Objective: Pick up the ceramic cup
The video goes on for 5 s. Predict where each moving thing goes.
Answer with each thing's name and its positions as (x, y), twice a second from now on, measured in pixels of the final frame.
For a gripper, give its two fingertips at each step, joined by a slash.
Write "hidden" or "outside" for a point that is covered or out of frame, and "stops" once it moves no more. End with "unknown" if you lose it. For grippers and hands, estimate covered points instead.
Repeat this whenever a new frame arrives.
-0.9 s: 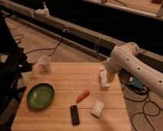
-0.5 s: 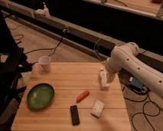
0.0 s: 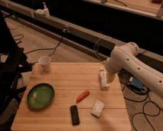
robot's right gripper: (107, 83)/(102, 66) (107, 83)/(102, 66) (107, 83)/(102, 66) (100, 77)/(95, 60) (81, 73)/(73, 58) (72, 73)/(64, 58) (70, 73)/(62, 59) (64, 71)/(54, 58) (57, 69)/(46, 58) (52, 71)/(41, 61) (54, 72)/(44, 63)

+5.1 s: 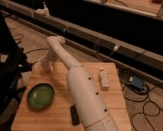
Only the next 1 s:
white cup: (45, 63) (43, 60) (41, 56)
robot's right gripper: (54, 72)/(45, 63) (51, 69)/(47, 65) (47, 63)/(46, 62)

